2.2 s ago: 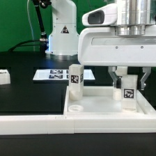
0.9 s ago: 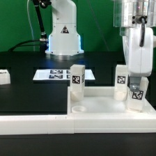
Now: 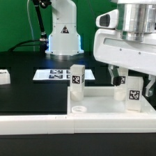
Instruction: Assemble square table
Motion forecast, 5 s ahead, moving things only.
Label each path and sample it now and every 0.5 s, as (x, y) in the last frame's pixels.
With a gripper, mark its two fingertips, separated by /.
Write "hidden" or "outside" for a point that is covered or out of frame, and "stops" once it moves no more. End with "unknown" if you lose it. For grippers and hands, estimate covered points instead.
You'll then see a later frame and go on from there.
white square tabletop: (105, 105) (105, 105) (104, 104) (103, 103) (99, 101) (91, 103) (91, 103) (91, 103) (92, 103) (96, 104) (105, 105)
white table leg: (78, 83) (78, 83) (77, 82) (75, 82) (72, 81) (68, 81) (68, 81) (68, 81) (68, 81) (70, 82) (77, 83)
white table leg: (121, 83) (121, 83) (120, 82) (119, 81) (116, 78) (112, 82) (112, 82) (112, 82) (112, 82) (114, 82) (121, 82)
white table leg: (134, 94) (134, 94) (133, 94) (130, 92) (123, 88) (117, 94) (118, 94) (118, 94) (118, 94) (121, 94) (131, 94)
gripper: (119, 85)/(146, 94) (128, 86)/(151, 91) (139, 88)/(141, 88) (141, 88)/(141, 88) (133, 78)/(134, 78) (118, 80)/(145, 78) (109, 80)/(139, 78) (102, 87)/(132, 86) (106, 94)/(128, 94) (110, 93)/(123, 93) (122, 93)/(131, 94)

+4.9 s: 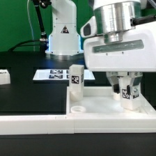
white table leg: (130, 94) (133, 94) (134, 95) (134, 95) (133, 95) (133, 95) (135, 95) (136, 95) (135, 95) (133, 95) (133, 95)
gripper: (120, 93)/(130, 94) (125, 91)/(128, 93) (126, 89)/(134, 93) (119, 91)/(147, 93) (117, 91)/(150, 91) (127, 90)/(140, 91) (132, 89)/(139, 92) (140, 89)/(138, 93) (140, 89)/(137, 94) (134, 87)/(148, 94) (120, 87)/(148, 92)

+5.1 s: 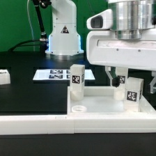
gripper: (119, 87)/(149, 91) (126, 87)/(142, 91) (130, 88)/(138, 91) (137, 88)/(135, 91) (135, 88)/(133, 91) (118, 69)/(119, 71) (114, 67)/(116, 68) (85, 56)/(88, 53) (75, 55)/(88, 51) (35, 60)/(56, 58) (28, 62)/(53, 61)

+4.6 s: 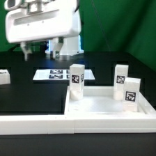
gripper: (30, 62)/(51, 61) (26, 62)/(52, 62) (3, 69)/(29, 68) (4, 72)/(28, 69) (3, 74)/(26, 69) outside/(17, 70) outside/(19, 72) outside/(15, 72) outside/(16, 73) outside/(14, 76) (1, 79)/(10, 77)

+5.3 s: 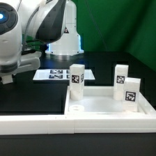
white table leg: (7, 76) (28, 72) (20, 73) (30, 59) (45, 53) (62, 55) (78, 60) (94, 65) (89, 68) (81, 73) (77, 73)
gripper: (1, 79)/(10, 77) (21, 74)/(31, 72) (15, 75)/(25, 73) (26, 55)/(38, 54) (33, 54)/(46, 53) (58, 37)/(74, 36) (53, 46)/(69, 46) (90, 60)/(106, 58) (82, 62)/(97, 61) (74, 66)/(89, 66) (72, 75)/(87, 75)

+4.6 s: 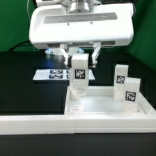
white table leg: (80, 74) (77, 73) (73, 72) (72, 73) (73, 83) (77, 88) (78, 90) (79, 92) stops
gripper: (73, 67)/(88, 66) (73, 76)/(88, 76) (75, 70)/(90, 70) (64, 65)/(80, 66) (65, 74)/(80, 74) (72, 80)/(87, 80) (73, 85)/(87, 86) (73, 86)/(87, 87) (64, 86)/(96, 87) (64, 86)/(96, 87) (67, 84)/(99, 83)

